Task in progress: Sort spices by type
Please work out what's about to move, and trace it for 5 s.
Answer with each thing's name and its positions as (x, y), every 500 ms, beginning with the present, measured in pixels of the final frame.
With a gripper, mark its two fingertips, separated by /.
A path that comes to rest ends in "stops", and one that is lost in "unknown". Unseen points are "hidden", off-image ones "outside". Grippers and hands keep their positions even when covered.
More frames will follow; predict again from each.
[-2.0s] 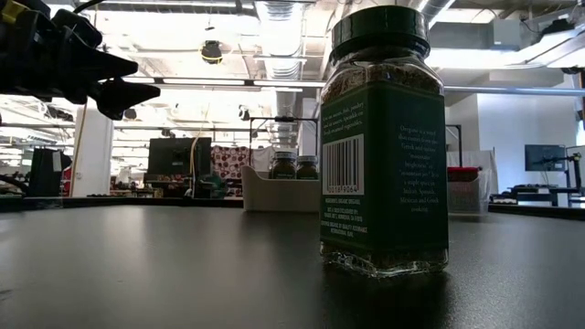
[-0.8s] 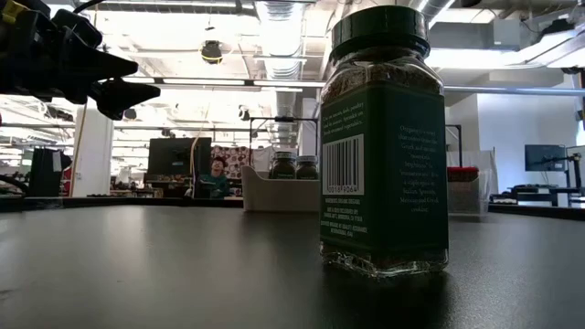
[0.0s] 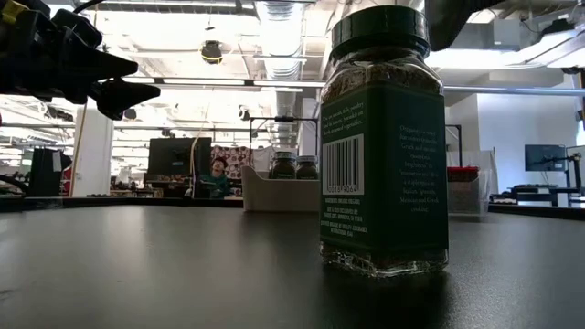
green-labelled oregano jar: (383, 146) (383, 146) (383, 146) (383, 146) (383, 146) (383, 146) (383, 146) (380, 146) (374, 145) (355, 147) (318, 153)
robot's right gripper: (414, 92)/(344, 33) (401, 89)/outside (385, 82)/outside (370, 114)/(266, 17) (382, 115)/(274, 18) (397, 159)/(282, 68) (388, 184)/(274, 111) (376, 180)/(291, 125) (367, 179)/(292, 132) (351, 176)/(266, 129) (321, 176)/(245, 142)

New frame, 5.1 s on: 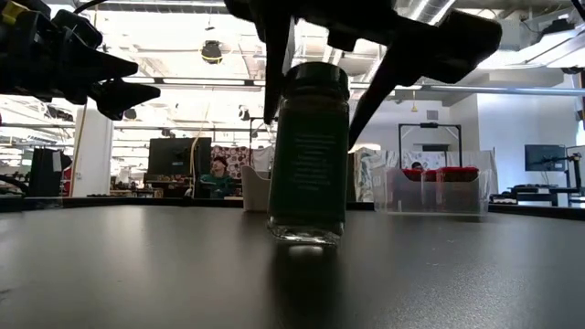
green-labelled oregano jar: (311, 154) (315, 176) (320, 197) (322, 206) stops
robot's right gripper: (320, 177)/(247, 146) (306, 183)/(265, 167) (332, 158)/(306, 153) (318, 156)/(310, 154) (291, 151)/(296, 153) (266, 146)/(281, 151) (348, 147)/(332, 149) (395, 166)/(371, 167) (372, 162)/(354, 166) (358, 156)/(342, 159) (355, 168)/(319, 164)

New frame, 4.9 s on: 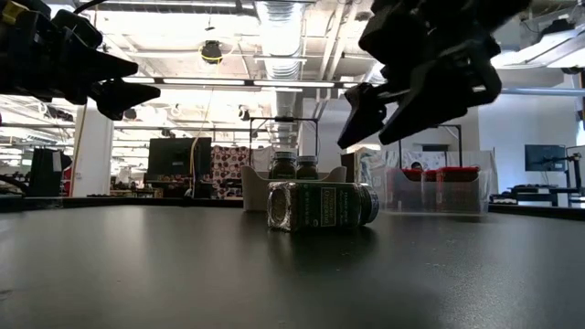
green-labelled oregano jar: (322, 206) (329, 205) (335, 204) (356, 169) (411, 162) (396, 168) (379, 167) stops
robot's right gripper: (358, 162)/(323, 163) (353, 238)/(315, 225) (345, 234)/(322, 227) (376, 189)/(354, 191) (430, 162)/(405, 164) (418, 159)/(398, 162) (398, 158)/(389, 161) (393, 160)/(385, 164) stops

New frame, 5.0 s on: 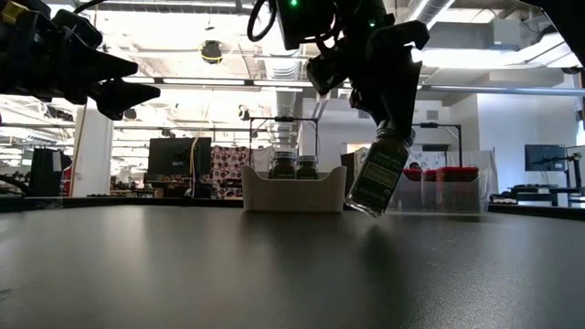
robot's right gripper: (393, 160)/(385, 164) (393, 160)/(385, 164) (393, 160)/(385, 165) (393, 160)/(384, 165) (394, 159)/(384, 165) (399, 107)/(388, 123) (414, 71)/(408, 80) (435, 113)/(420, 118) (415, 129)/(383, 125) (389, 140)/(347, 134) (390, 189)/(343, 183)

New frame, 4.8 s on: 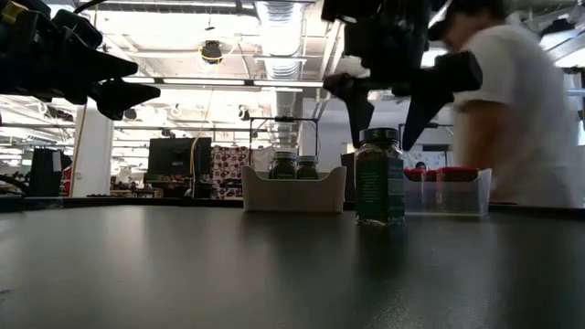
green-labelled oregano jar: (379, 177) (379, 177) (378, 177) (350, 139) (322, 99) (323, 113) (317, 137) (311, 161) (308, 174) stops
green-lidded spice jar: (284, 181) (284, 181) (284, 181) (284, 181) (284, 181) (282, 181) (278, 181) (274, 181) stops
robot's right gripper: (386, 171)/(341, 164) (384, 198)/(344, 192) (375, 196)/(346, 192) (354, 168)/(330, 165) (311, 104)/(304, 105) (319, 117)/(318, 119) (314, 148)/(316, 150) (305, 170)/(306, 171) (301, 184)/(303, 184) stops

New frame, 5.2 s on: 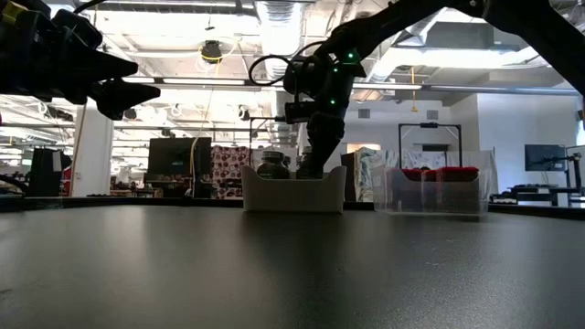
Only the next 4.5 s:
robot's right gripper: (301, 184)/(303, 184) (297, 182)/(299, 182) (302, 168)/(305, 169) (329, 127)/(335, 133) (351, 128)/(355, 139) (403, 103)/(402, 118) (452, 91)/(440, 112) (474, 100)/(453, 124) (472, 126)/(451, 145) (473, 132)/(450, 143)

